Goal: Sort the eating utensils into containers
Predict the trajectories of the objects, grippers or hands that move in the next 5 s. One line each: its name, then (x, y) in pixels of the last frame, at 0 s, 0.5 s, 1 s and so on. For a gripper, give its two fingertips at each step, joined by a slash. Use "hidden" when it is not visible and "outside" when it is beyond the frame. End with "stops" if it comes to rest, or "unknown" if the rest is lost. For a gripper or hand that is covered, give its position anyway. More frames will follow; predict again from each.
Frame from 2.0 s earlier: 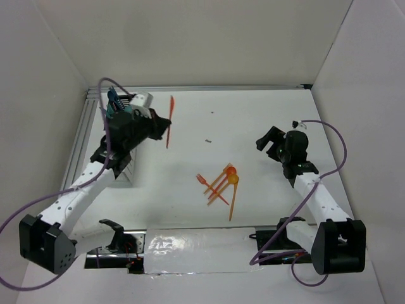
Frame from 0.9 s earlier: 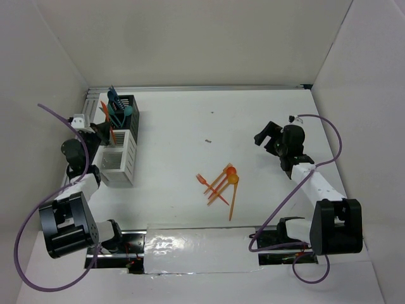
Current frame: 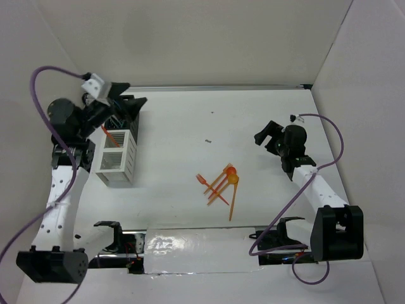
red-orange plastic fork: (212, 189) (212, 189) (212, 189) (212, 189) (214, 191) (171, 131) (104, 116) (103, 125) (109, 130) (110, 134) (109, 136)
robot's left gripper: (131, 85)/(147, 97) (188, 158)/(201, 159) (195, 168)/(203, 170) (198, 175)/(204, 176) (202, 177)/(202, 177) (158, 117)/(158, 117) (85, 107)/(85, 107) (88, 116)/(88, 116) (97, 120)/(97, 120) (99, 122)/(99, 122) (98, 124)/(101, 125)
robot's right gripper: (256, 135)/(273, 144) (259, 141)/(276, 150) (261, 143)/(278, 152) (261, 145)/(278, 154) (261, 145)/(278, 155) (261, 145)/(278, 155) (259, 145)/(276, 155) (258, 142)/(274, 152) stops

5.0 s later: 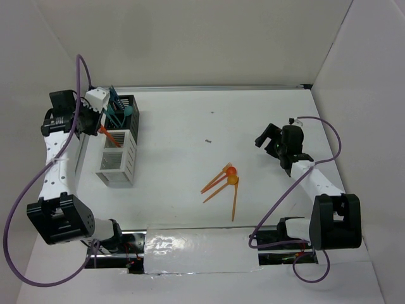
red-orange plastic spoon: (220, 179) (220, 179) (220, 179) (220, 179) (220, 179) (220, 179) (220, 178) (178, 145) (135, 123) (100, 122) (101, 124)
yellow-orange plastic fork: (217, 177) (217, 177) (217, 177) (217, 177) (217, 177) (217, 177) hidden hidden (213, 160) stops
robot's left gripper: (98, 124)/(101, 125) (90, 88)/(114, 98) (204, 131)/(214, 144) (226, 170)/(231, 178) (224, 178)/(228, 182) (221, 177)/(224, 181) (224, 177)/(224, 177) (203, 143)/(203, 143) (123, 117)/(123, 117) (92, 119)/(92, 119) (97, 118)/(97, 118)
robot's right gripper: (257, 140)/(273, 150) (257, 139)/(273, 149) (260, 141)/(278, 151) (262, 147)/(279, 158) (264, 147)/(281, 159) (264, 147)/(282, 158) (265, 148)/(282, 160) (265, 148)/(282, 160) (262, 148)/(279, 160) (261, 145)/(278, 156) (260, 144)/(276, 156)

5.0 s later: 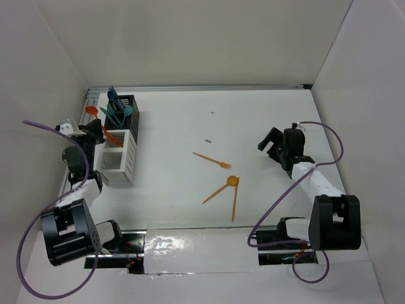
red-orange plastic spoon: (101, 124) (104, 126) (112, 134) hidden (111, 134) (111, 134) (111, 134) (111, 134) hidden (111, 134) (111, 134)
yellow-orange plastic spoon: (222, 188) (222, 188) (222, 188) (222, 188) (222, 188) (222, 188) (221, 187) (214, 177) (158, 115) (106, 129) (94, 142)
robot's left gripper: (97, 119)/(97, 119) (98, 118)/(101, 118) (87, 116)/(103, 115) (166, 104)/(177, 117) (215, 170)/(222, 179) (222, 175)/(229, 185) (222, 185)/(225, 189) (222, 184)/(222, 184) (159, 109)/(159, 109) (106, 126)/(106, 126) (93, 138)/(93, 138)
robot's right gripper: (260, 144)/(276, 156) (260, 145)/(276, 156) (261, 141)/(278, 152) (260, 145)/(277, 156) (264, 148)/(281, 159) (266, 150)/(284, 162) (268, 153)/(286, 165) (267, 155)/(285, 166) (260, 154)/(277, 164) (257, 149)/(274, 158) (256, 148)/(273, 157)

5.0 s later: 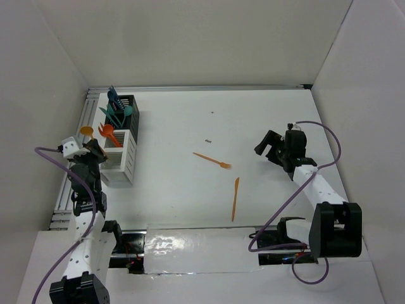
yellow-orange plastic spoon: (94, 142) (105, 154) stops
yellow-orange plastic knife: (235, 199) (235, 199) (235, 199) (235, 199) (235, 199) (235, 199) (233, 198) (222, 191) (202, 173) (213, 161) (214, 159)
robot's left gripper: (94, 139)/(94, 139) (82, 138)/(100, 130) (113, 84)/(132, 90) (219, 165)/(230, 174) (230, 186)/(241, 191) (225, 195)/(235, 199) (229, 195)/(238, 198) (229, 193)/(229, 193) (197, 160)/(197, 160) (143, 122)/(144, 122) (207, 140)/(208, 146)
robot's right gripper: (256, 148)/(273, 157) (254, 149)/(271, 158) (255, 149)/(272, 158) (261, 154)/(278, 165) (267, 159)/(285, 172) (267, 163)/(284, 177) (266, 165)/(283, 178) (266, 166)/(282, 179) (262, 162)/(278, 174) (255, 158)/(271, 168) (255, 152)/(271, 162)

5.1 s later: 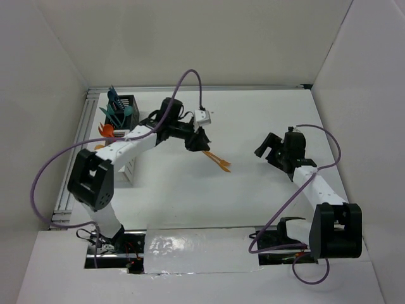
yellow-orange plastic fork: (215, 156) (215, 156) (215, 156) (215, 156) (215, 158) (212, 163) (200, 164) (178, 149) (132, 131) (107, 130) (109, 144)
yellow-orange plastic knife: (214, 159) (214, 159) (214, 159) (214, 159) (214, 160) (212, 164) (199, 166) (177, 150) (131, 133) (106, 130) (109, 144)
robot's left gripper: (208, 142)/(210, 148) (216, 144)/(214, 159) (214, 151)/(211, 164) (216, 152)/(213, 165) (214, 157)/(213, 163) (215, 164)/(215, 166) (204, 167)/(204, 168) (179, 149)/(180, 150) (131, 130)/(132, 130) (106, 130)/(107, 130) (108, 141)/(109, 141)

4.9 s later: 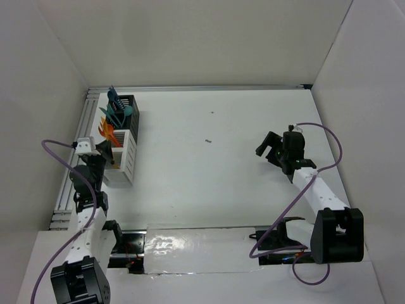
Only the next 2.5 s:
yellow-orange plastic fork: (109, 141) (110, 152) (108, 156) (108, 156) (108, 156) hidden
yellow-orange plastic knife: (108, 141) (110, 152) (119, 157) stops
robot's left gripper: (107, 140)/(108, 140) (105, 142)/(111, 142) (95, 136)/(113, 134) (92, 96)/(114, 97) (139, 117)/(154, 125) (174, 140)/(183, 153)
robot's right gripper: (257, 150)/(274, 159) (257, 150)/(274, 159) (257, 150)/(274, 159) (256, 150)/(274, 159) (257, 144)/(276, 152) (266, 129)/(287, 136)

